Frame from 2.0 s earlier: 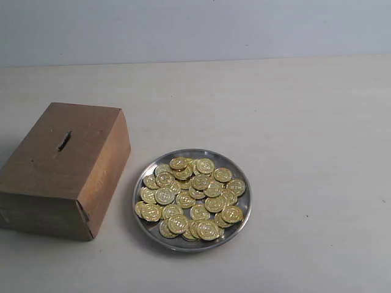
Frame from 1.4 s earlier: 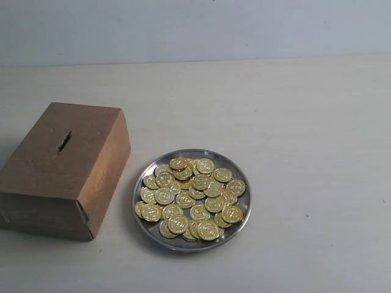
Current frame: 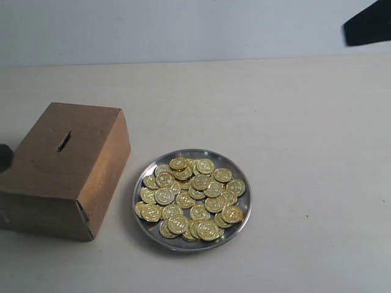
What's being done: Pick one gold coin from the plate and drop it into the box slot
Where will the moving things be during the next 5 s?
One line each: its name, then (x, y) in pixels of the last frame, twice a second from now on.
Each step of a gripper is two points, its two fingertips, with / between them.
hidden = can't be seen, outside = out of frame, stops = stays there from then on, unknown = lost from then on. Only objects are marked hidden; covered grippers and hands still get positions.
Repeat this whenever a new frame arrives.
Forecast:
robot's left gripper: (5, 154)/(6, 155) (65, 188)/(66, 188) (65, 185)/(65, 185) stops
robot's right gripper: (346, 36)/(347, 36) (224, 138)/(224, 138) (183, 175)/(203, 152) (190, 191)/(211, 168) (191, 191)/(211, 170) (190, 190)/(210, 170) (190, 187)/(210, 168) (192, 189)/(210, 171) (196, 191)/(213, 174) (196, 193)/(212, 176) (197, 192)/(212, 177)

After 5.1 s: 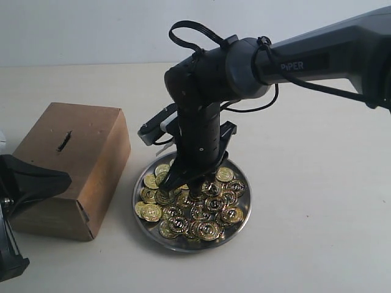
gold coin: (201, 182) hidden hidden hidden hidden hidden (116, 156) hidden hidden hidden (81, 105)
robot's left gripper: (65, 182)/(65, 182) (65, 182)/(65, 182) (64, 169)/(68, 194) (83, 158)/(79, 205) (103, 152)/(98, 199) (100, 141)/(96, 187) (110, 135)/(105, 181) (126, 118)/(121, 166) (127, 150)/(126, 156) (126, 149)/(126, 152) (69, 109)/(70, 111)
robot's right gripper: (197, 192)/(211, 177) (198, 197)/(210, 180) (177, 179)/(190, 162) (154, 186)/(166, 166) (132, 188)/(146, 169) (115, 169)/(130, 149) (115, 170)/(131, 150) (117, 171)/(132, 150) (122, 173)/(136, 152) (118, 178)/(140, 145) outside

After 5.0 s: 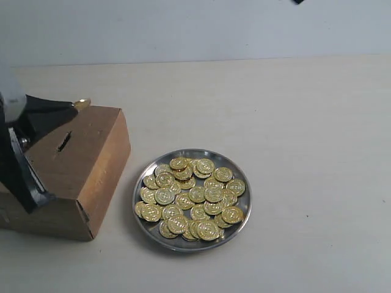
gold coin: (81, 105) (48, 87) (46, 103) (45, 117) (49, 125) (53, 131) (57, 133) (59, 133) (60, 133) hidden hidden
robot's left gripper: (69, 109)/(70, 111) (38, 93)/(39, 95) (103, 123)/(104, 123) (40, 120)/(41, 120) (45, 136)/(46, 136) (49, 134)/(50, 134) (54, 137)/(55, 137) (56, 137)/(57, 137) (56, 137)/(58, 137) (49, 136)/(64, 138) (11, 34)/(12, 34)

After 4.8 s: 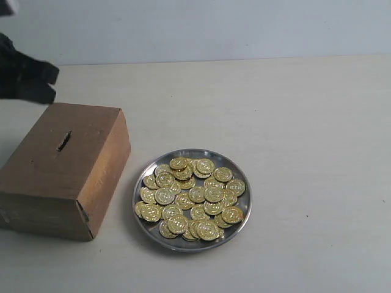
robot's left gripper: (49, 91)/(50, 92) outside outside outside outside outside outside stops
robot's right gripper: outside outside (355, 134)/(355, 134) (334, 184)/(334, 184) (330, 206)/(330, 206) (331, 200)/(331, 200) (331, 200)/(331, 200) (376, 163)/(376, 163) outside outside outside

